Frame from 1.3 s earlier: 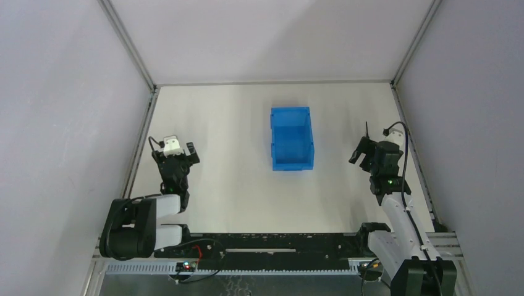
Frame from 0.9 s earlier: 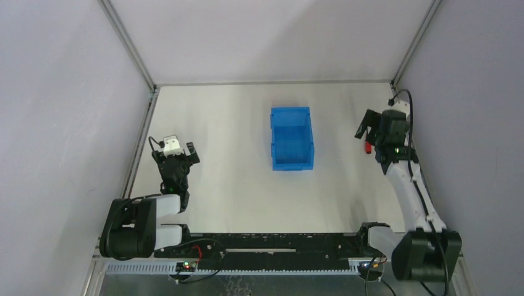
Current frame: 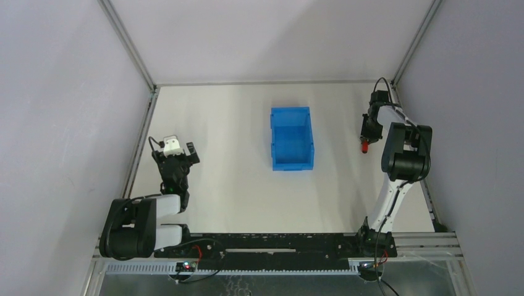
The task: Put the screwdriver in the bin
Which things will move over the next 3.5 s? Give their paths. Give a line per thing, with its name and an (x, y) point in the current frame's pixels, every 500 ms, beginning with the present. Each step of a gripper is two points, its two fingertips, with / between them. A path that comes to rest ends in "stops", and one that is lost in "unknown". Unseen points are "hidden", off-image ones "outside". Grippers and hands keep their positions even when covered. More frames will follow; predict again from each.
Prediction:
red-handled screwdriver: (365, 137) (370, 125) (353, 126) (323, 135) (294, 144) (287, 147) stops
right gripper: (362, 140)/(368, 141) (366, 128)/(372, 129) (349, 129)/(355, 130) (320, 139)/(326, 139) (292, 148)/(298, 148) (283, 138)/(295, 137) (315, 119)/(328, 120) (346, 112)/(359, 115)

